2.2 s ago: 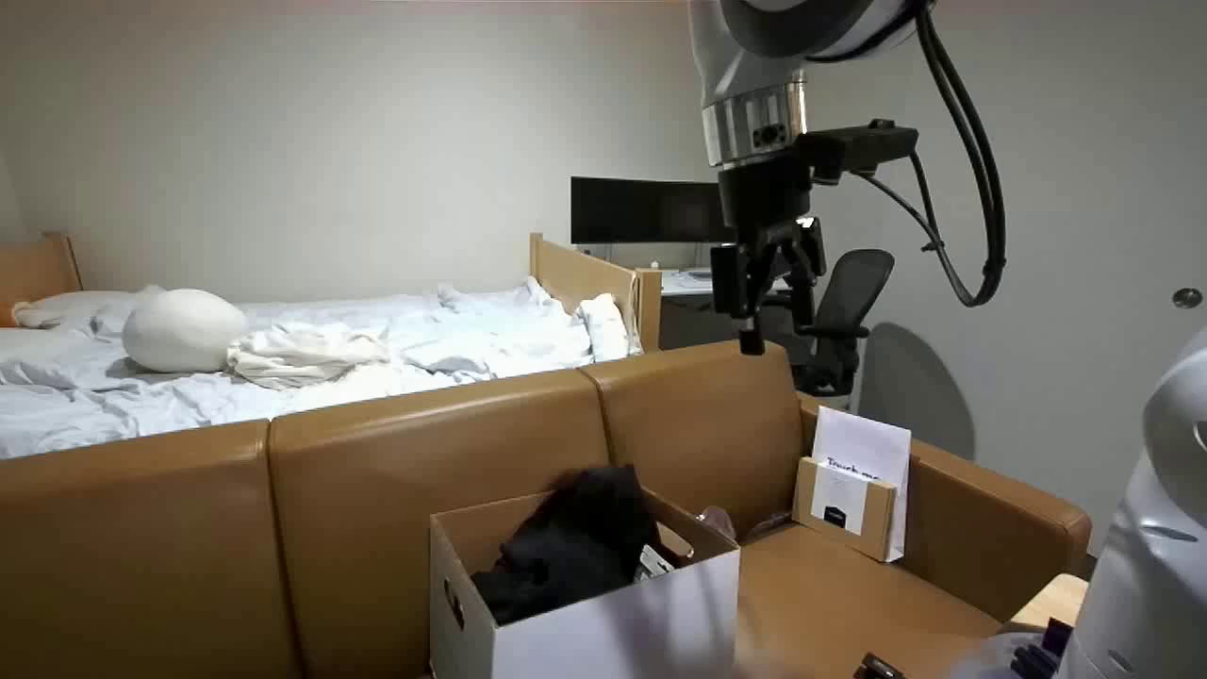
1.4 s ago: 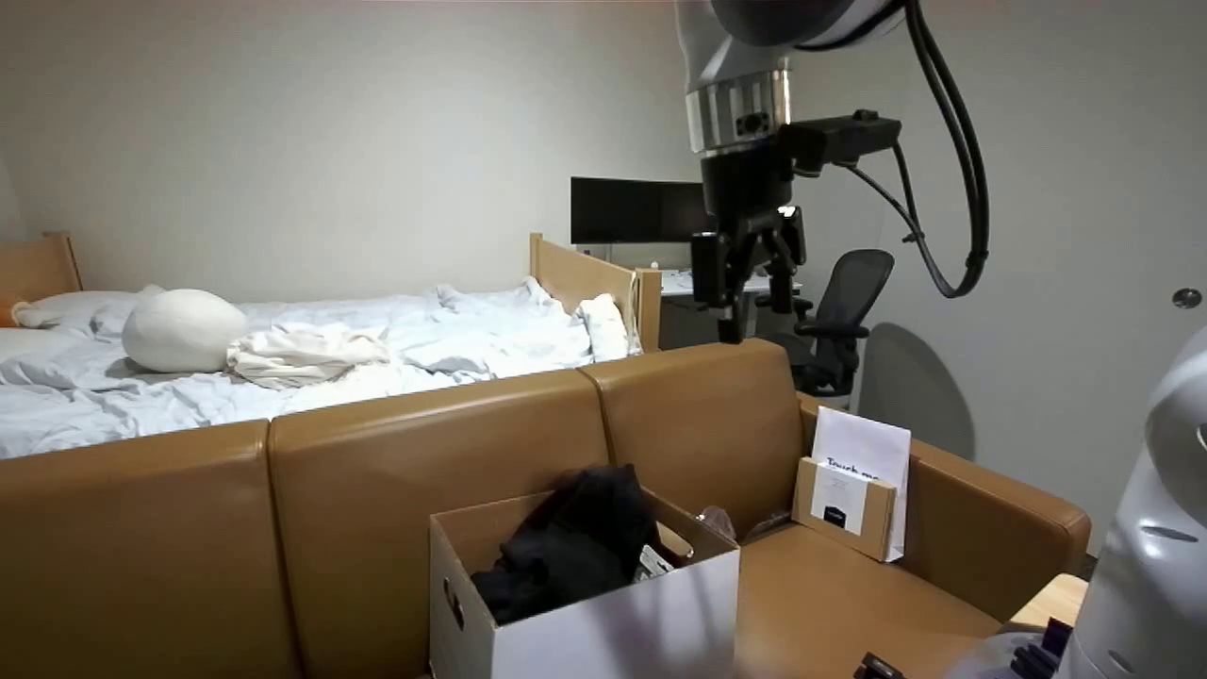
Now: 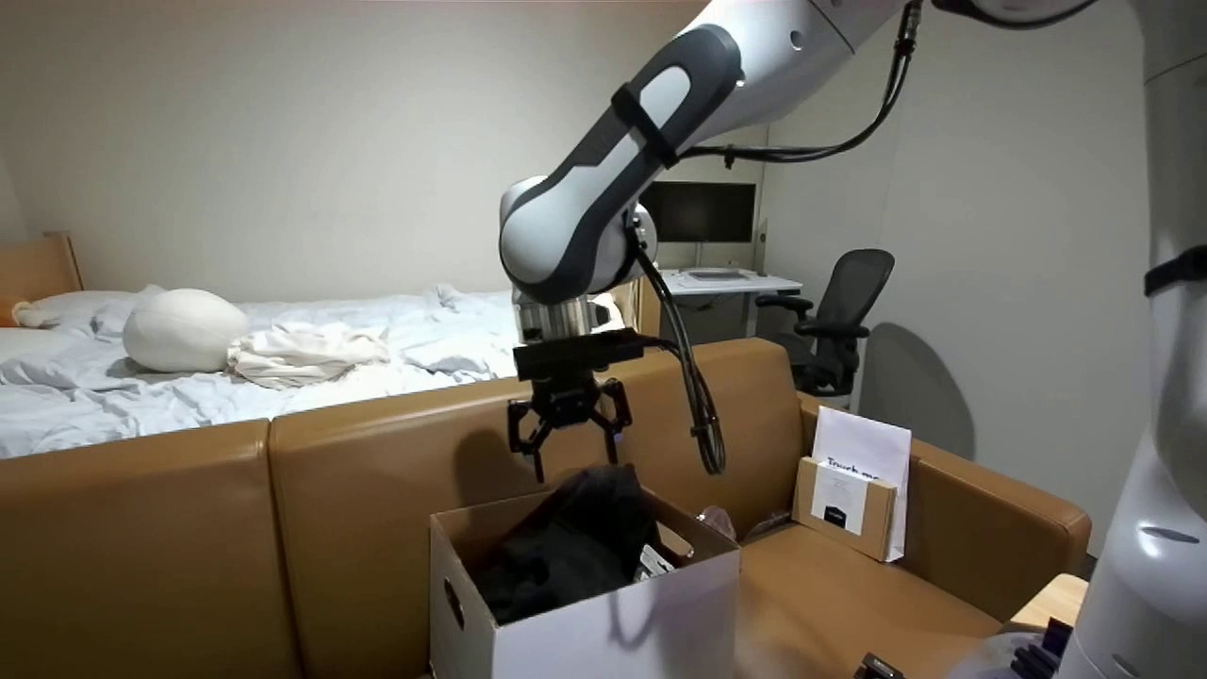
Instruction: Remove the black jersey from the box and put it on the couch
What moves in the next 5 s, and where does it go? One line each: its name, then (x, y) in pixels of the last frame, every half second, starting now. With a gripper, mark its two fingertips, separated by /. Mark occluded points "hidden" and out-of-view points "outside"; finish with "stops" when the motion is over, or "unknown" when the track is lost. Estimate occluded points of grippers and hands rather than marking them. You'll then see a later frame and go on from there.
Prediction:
black jersey: (573, 556) (573, 556) (573, 557) (573, 558) (573, 560) (569, 557) (565, 554) (563, 545) (568, 532) (579, 516) (588, 505)
gripper: (610, 461)/(544, 478) (590, 464)/(534, 475) (548, 554)/(490, 563) (589, 592)/(531, 607) (579, 609)/(537, 622) (554, 614)/(542, 617) (538, 549)/(534, 550) (531, 484)/(527, 484) (561, 435)/(557, 435) (598, 375)/(594, 375) (610, 371)/(605, 371)

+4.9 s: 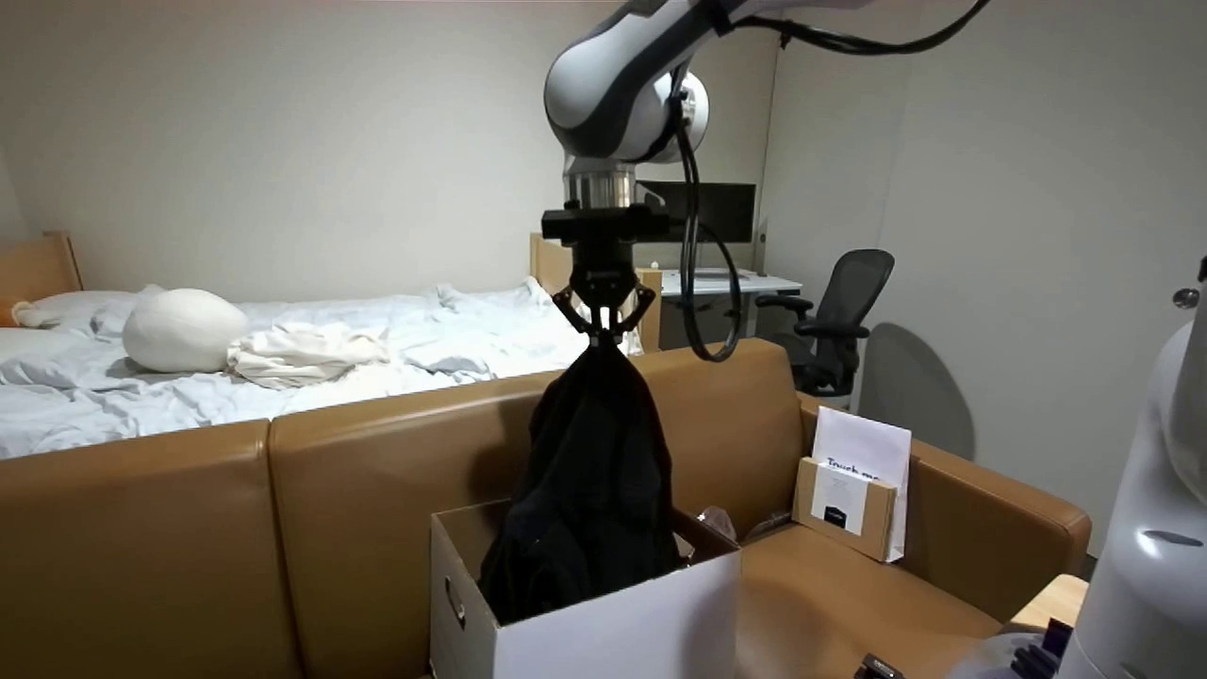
black jersey: (588, 504) (594, 493) (654, 440) (782, 398) (912, 399) (909, 361) (901, 323) (893, 285) (878, 270) (817, 395) (765, 509)
gripper: (610, 363)/(605, 363) (619, 354)/(614, 354) (694, 257)/(689, 256) (833, 186)/(829, 185) (959, 198)/(955, 197) (996, 178)/(994, 177) (1113, 115)/(1111, 115) (1042, 75)/(1041, 75) (945, 98)/(944, 97) (851, 232)/(849, 231) (820, 310)/(812, 305)

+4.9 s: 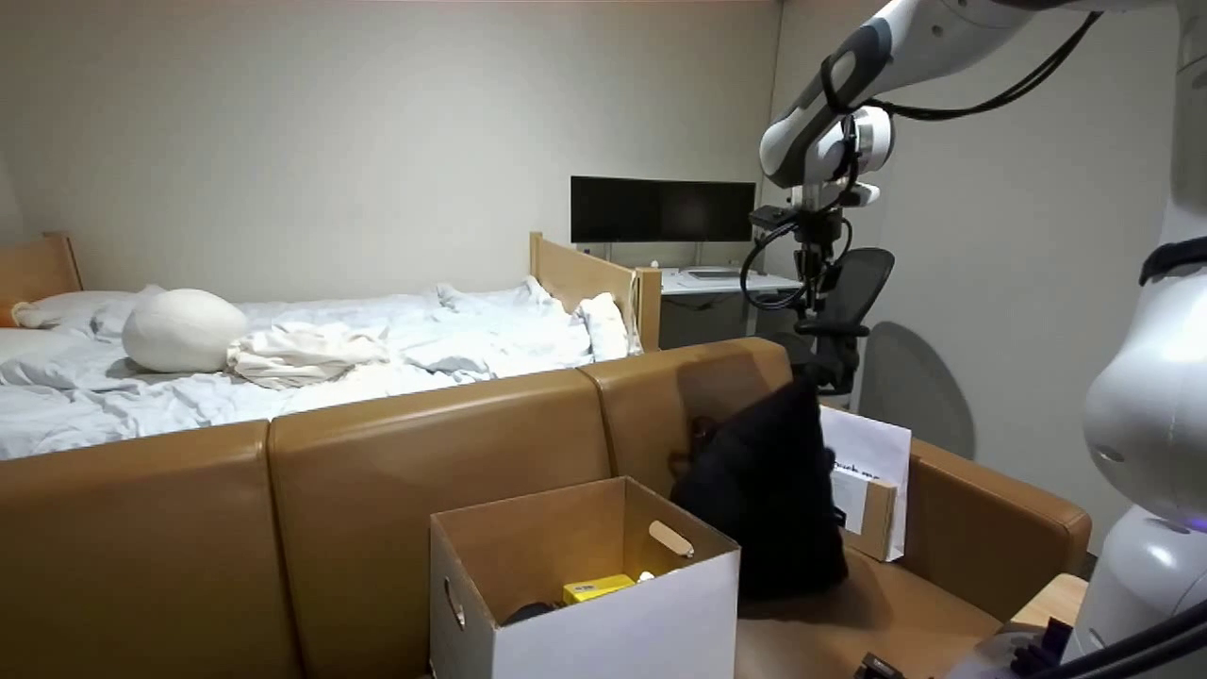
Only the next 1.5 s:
black jersey: (764, 504) (769, 528) stops
gripper: (819, 310)/(813, 307) (850, 261)/(825, 250) (868, 246)/(811, 236) (867, 261)/(807, 250)

